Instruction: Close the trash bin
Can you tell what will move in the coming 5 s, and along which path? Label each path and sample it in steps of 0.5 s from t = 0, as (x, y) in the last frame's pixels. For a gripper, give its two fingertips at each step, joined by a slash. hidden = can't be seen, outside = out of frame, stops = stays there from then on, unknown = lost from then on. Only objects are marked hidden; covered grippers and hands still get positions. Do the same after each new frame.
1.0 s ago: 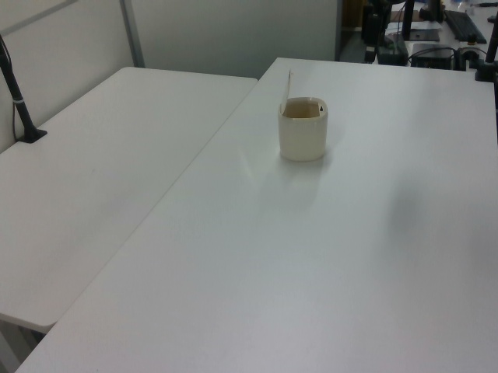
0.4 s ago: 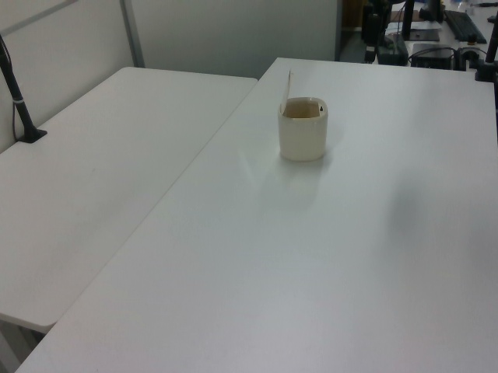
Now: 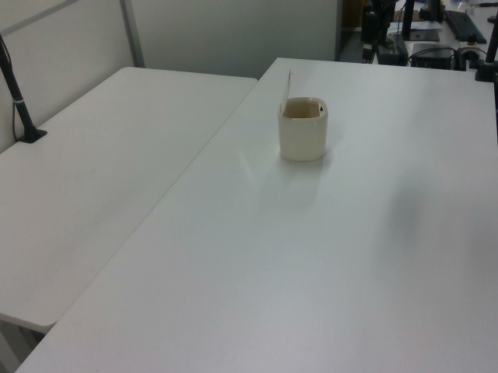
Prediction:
cream trash bin lid: (286, 92) (286, 92) (286, 92) (286, 92) (286, 92) (286, 92) (286, 92) (289, 93) (294, 96) (298, 100) (301, 105)
gripper: (379, 45)/(368, 59) (354, 40)/(336, 45) (308, 46)/(308, 46) (285, 52)/(285, 52) (282, 69)/(282, 68) (285, 70)/(284, 70) (285, 70)/(285, 70) (289, 73)/(288, 73) (302, 77)/(302, 77) (311, 88)/(310, 88) (314, 97)/(314, 97)

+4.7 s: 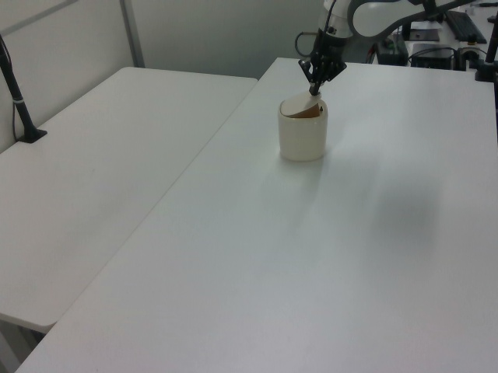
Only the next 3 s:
gripper: (313, 93)/(312, 93) (315, 102)/(314, 102) (315, 107)/(314, 107) (314, 105)/(313, 105) (327, 64)/(327, 64) (377, 42)/(366, 45) (388, 36)/(373, 48)

